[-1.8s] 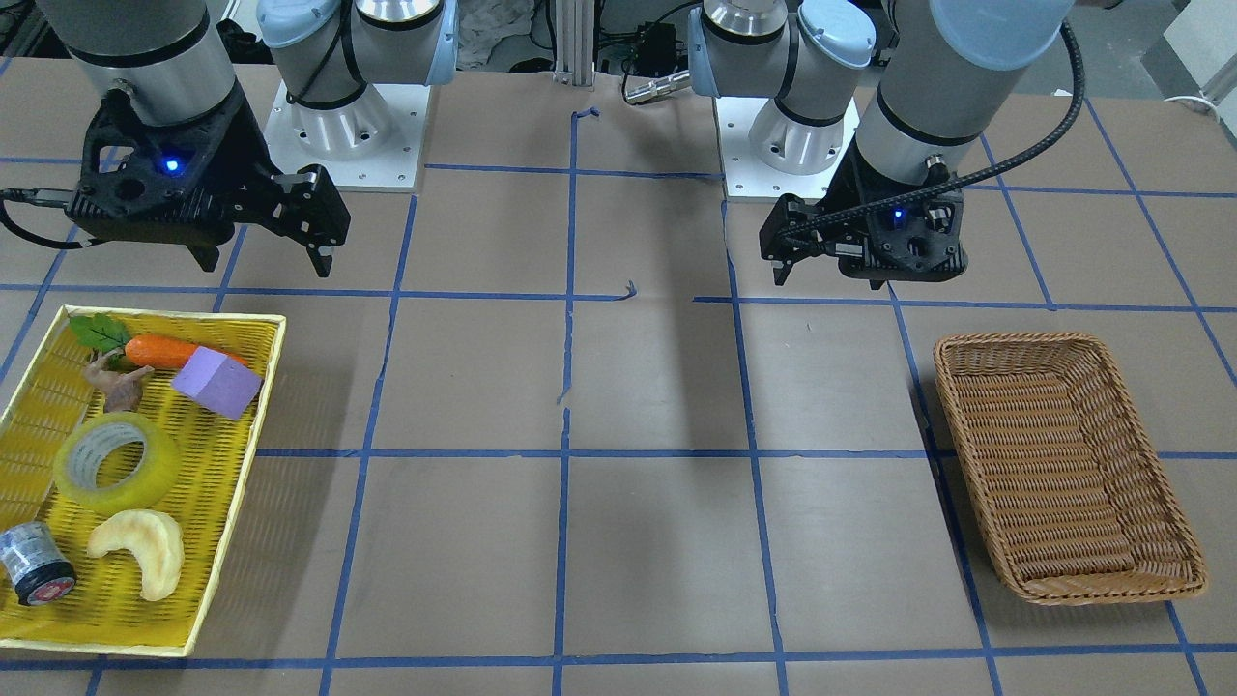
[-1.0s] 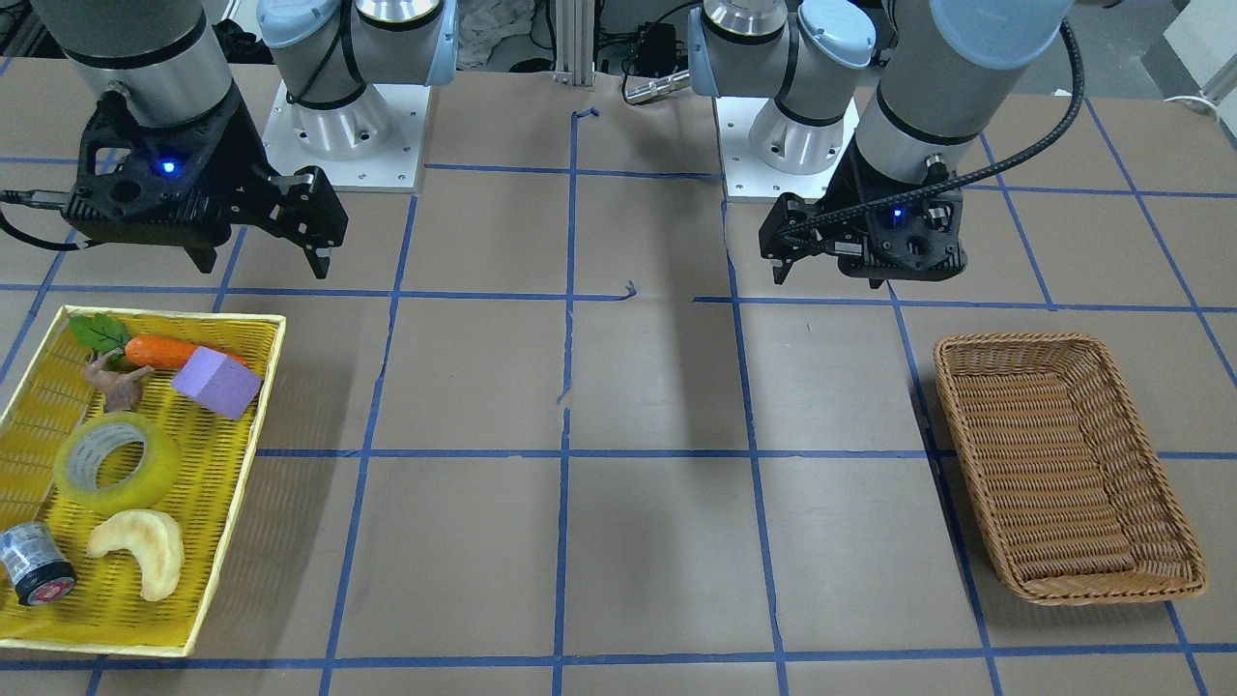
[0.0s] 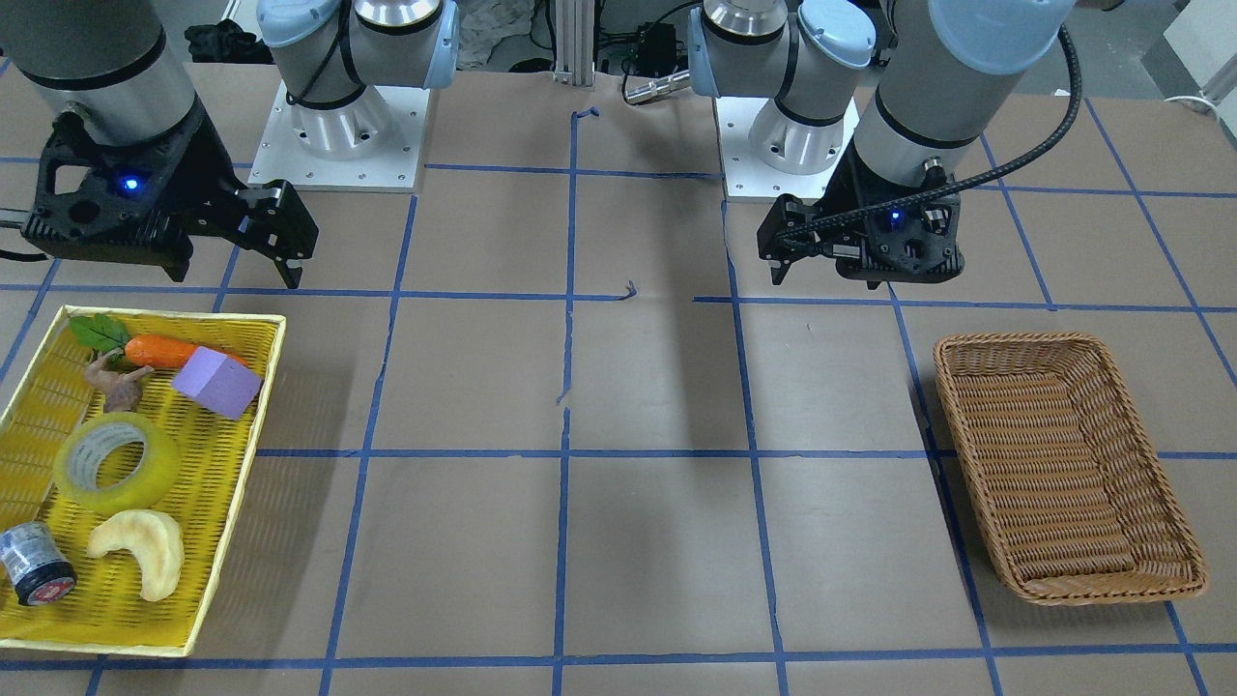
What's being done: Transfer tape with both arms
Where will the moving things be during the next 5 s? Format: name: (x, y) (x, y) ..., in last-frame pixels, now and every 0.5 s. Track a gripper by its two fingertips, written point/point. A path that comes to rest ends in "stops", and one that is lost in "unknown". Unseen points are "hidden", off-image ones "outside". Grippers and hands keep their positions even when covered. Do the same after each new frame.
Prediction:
yellow tape roll: (114, 460) (114, 460) (114, 460) (114, 460) (114, 460) (114, 460) (115, 459) (137, 469) (197, 500) (257, 531) (375, 556)
robot's right gripper: (292, 279)/(189, 273) (282, 278)/(178, 273) (215, 301)/(110, 297) (102, 354)/outside (62, 436)/outside (89, 456)/(24, 475) (94, 465)/(58, 476) (67, 469)/(49, 475) (36, 481)/(14, 487) (156, 519)/(134, 526) (347, 572)/(327, 577)

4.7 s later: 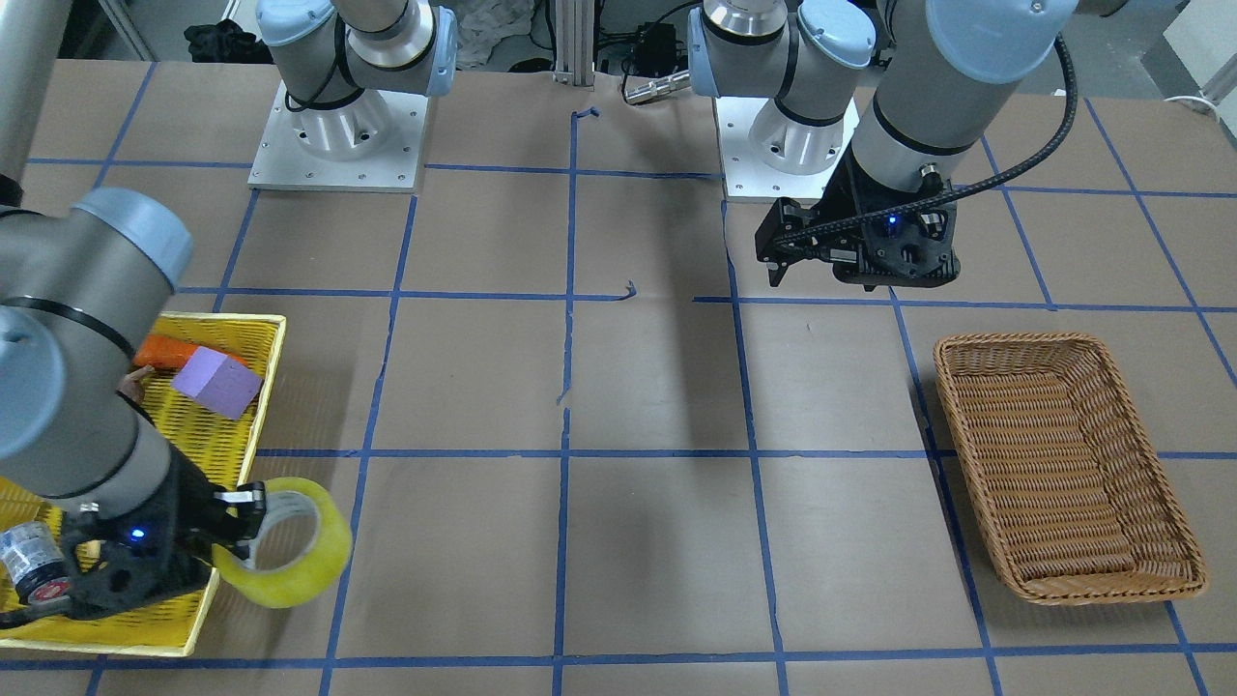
yellow tape roll: (282, 543) (441, 566) (528, 571) (547, 568) (543, 568) (543, 568) (543, 568) (544, 568) (548, 563) (552, 558) (558, 552)
robot's left gripper: (858, 286)/(773, 282) (860, 286)/(775, 283) (864, 287)/(780, 284) (865, 287)/(780, 284) (850, 326)/(764, 320) (774, 410)/(687, 400) (672, 491)/(590, 476) (640, 560)/(563, 547) (632, 569)/(562, 561) (621, 562)/(553, 558) (606, 552)/(587, 551)
robot's right gripper: (236, 544)/(215, 551) (425, 576)/(407, 579) (513, 564)/(494, 566) (540, 554)/(478, 562) (496, 487)/(405, 496) (346, 364)/(243, 363) (312, 277)/(209, 275) (323, 263)/(222, 263) stops

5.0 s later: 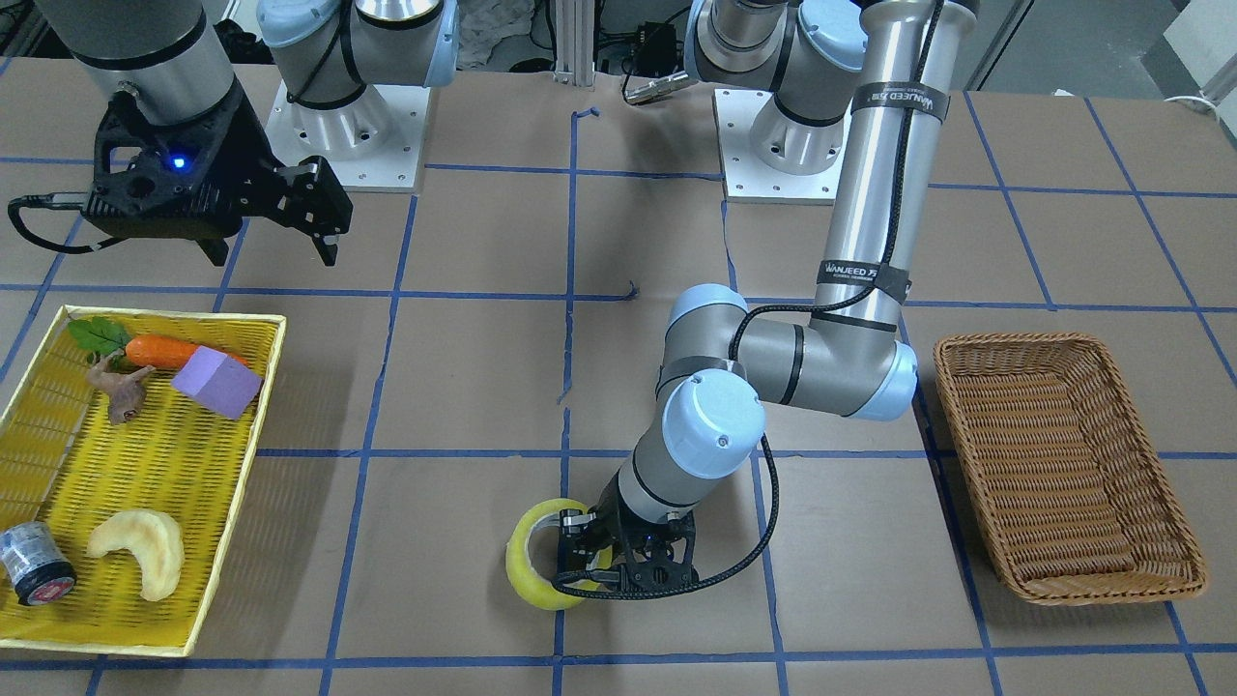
yellow tape roll: (557, 553) (595, 539) (751, 489) (921, 435) (1028, 405) (1041, 410) (1047, 417) (1045, 424) stops
robot's left gripper: (605, 552)/(587, 552) (662, 537)/(643, 537) (815, 485)/(797, 487) (997, 428)/(980, 430) (1080, 399)/(1065, 399) (1087, 410)/(1072, 410) (1096, 430)/(1066, 432) (1150, 428)/(1081, 432) (1048, 381)/(970, 389) (882, 317)/(796, 315) (860, 297)/(772, 293)

